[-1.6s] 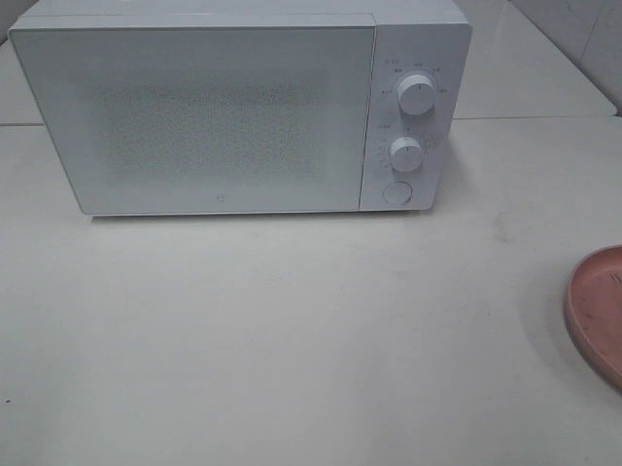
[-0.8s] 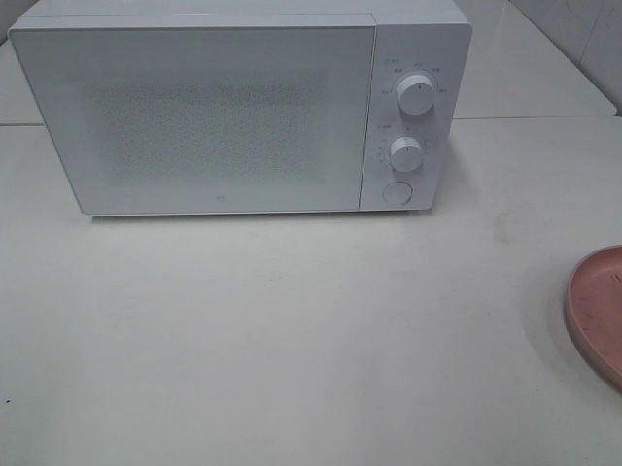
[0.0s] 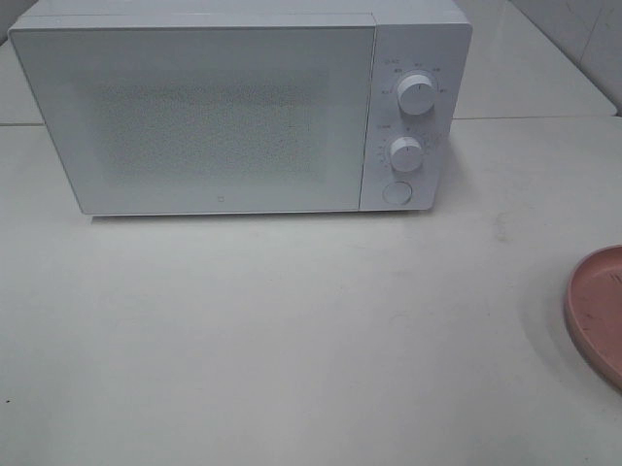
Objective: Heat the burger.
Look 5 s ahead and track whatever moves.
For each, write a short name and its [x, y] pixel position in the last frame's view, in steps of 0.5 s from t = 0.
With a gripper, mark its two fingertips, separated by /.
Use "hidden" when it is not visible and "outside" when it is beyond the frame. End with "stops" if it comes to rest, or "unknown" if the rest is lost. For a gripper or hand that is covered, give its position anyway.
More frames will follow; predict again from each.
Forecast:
black robot gripper: outside outside [597, 136]/[603, 134] [559, 117]/[572, 115] [500, 140]/[515, 138] [440, 186]/[454, 186] [415, 203]/[427, 205] [414, 206]/[422, 210] [420, 205]/[424, 212] [418, 204]/[421, 211] [415, 203]/[418, 211]

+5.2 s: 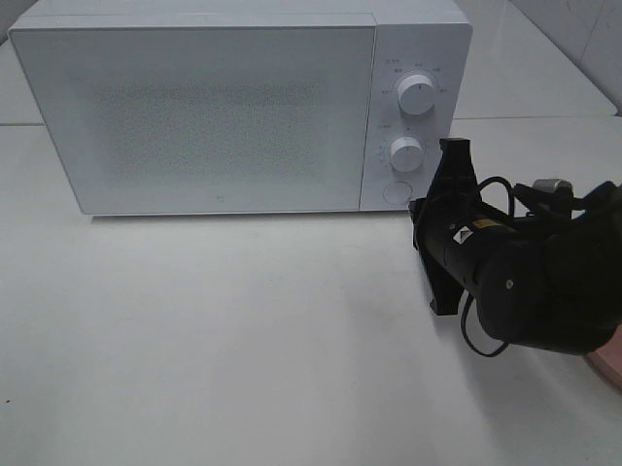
white microwave door: [202, 119] [202, 119] [202, 119] [202, 119] [202, 119] [185, 145] [150, 192] [106, 224] [101, 226] stops
black robot gripper: [412, 203]/[414, 211] [402, 196]/[404, 203] [394, 190]/[395, 197] [392, 190]/[393, 196] [392, 189]/[393, 196] [391, 188]/[392, 195] [391, 187]/[392, 194] [392, 187]/[393, 194] [394, 189]/[396, 196] [384, 199]/[386, 206] [397, 243]/[401, 248]

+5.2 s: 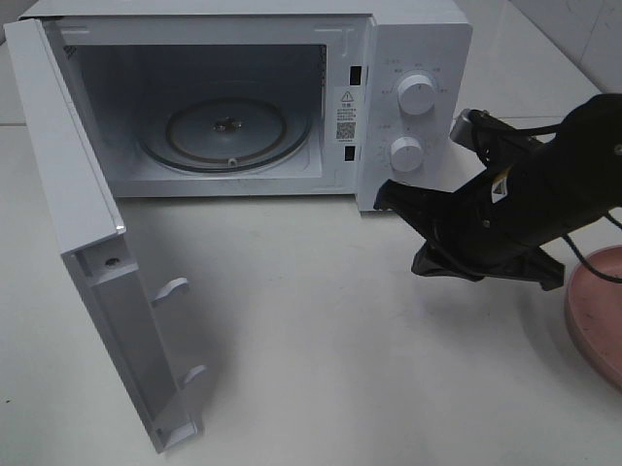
pink plate: [620, 320] [620, 320] [620, 320] [620, 320] [620, 320] [620, 320] [620, 320] [620, 320] [620, 317] [620, 304] hidden
black robot gripper: [413, 266]/[418, 271] [480, 310]/[487, 311] [514, 305]/[557, 301] [546, 303]/[620, 294] [547, 339]/[620, 328] [542, 354]/[620, 340] [560, 355]/[611, 343] [576, 352]/[594, 343] [593, 361]/[603, 350] [599, 353]/[608, 342] [608, 338]/[616, 327]

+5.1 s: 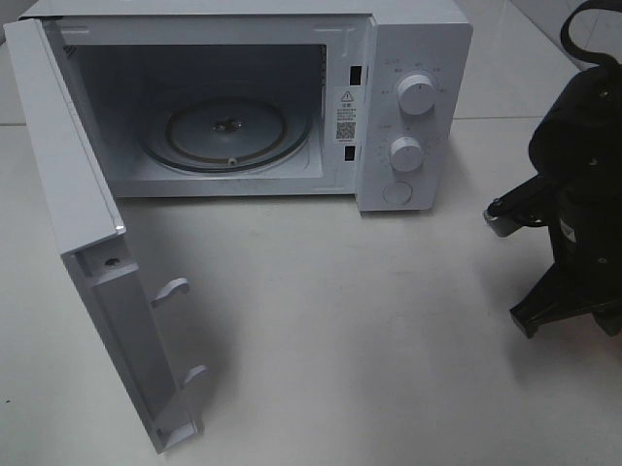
pink plate: hidden hidden hidden [569, 262] [510, 267] [445, 247] [369, 257] [338, 246] [317, 230] [301, 222] [285, 208]
burger: hidden hidden hidden hidden [519, 218] [443, 192] [355, 203] [315, 191] [294, 178] [274, 173] [258, 163]
black robot gripper: [610, 335]/[618, 323] [603, 340]/[612, 328] [582, 338]/[589, 326] [561, 335]/[565, 323] [520, 339]/[523, 324] [479, 315]/[482, 300] [426, 316]/[429, 301] [397, 295]/[401, 281] [384, 268]/[388, 254] [382, 251]/[385, 238] [361, 234]/[365, 222]

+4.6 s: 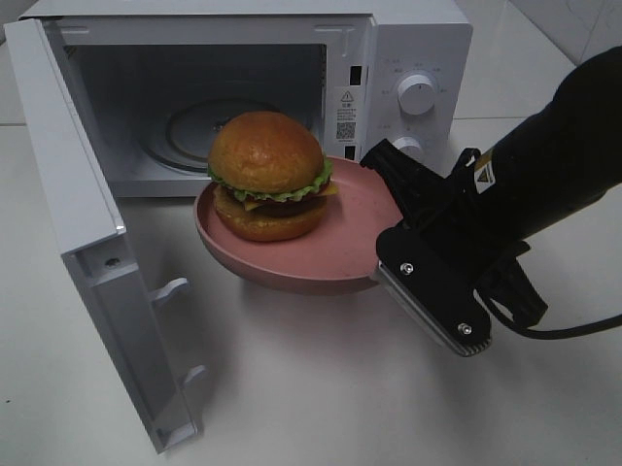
pink plate: [299, 223] [281, 204] [262, 184] [235, 172] [225, 158] [225, 142] [228, 133] stops
burger: [270, 176] [255, 160] [239, 145] [214, 133] [207, 120] [209, 105] [213, 95] stops
black robot gripper: [383, 251]/[387, 238] [355, 230]/[359, 217] [328, 209]/[331, 197] [293, 197]/[297, 185] [270, 180]/[274, 170] [257, 162]/[261, 152] [251, 155]/[255, 144] [261, 170]/[251, 133] [280, 191]/[258, 128] [301, 211]/[276, 132] [337, 238]/[310, 141]

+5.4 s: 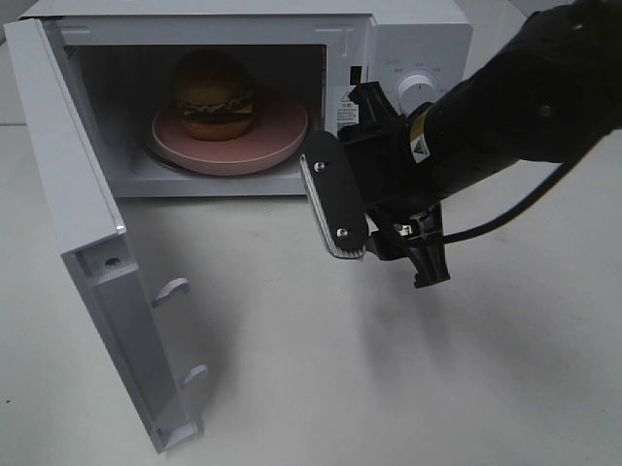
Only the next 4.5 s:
black robot gripper: [369, 245]/[347, 143] [396, 272]/[394, 165] [418, 291]/[450, 199] [456, 316]/[491, 230] [542, 304]/[576, 249] outside outside outside outside outside

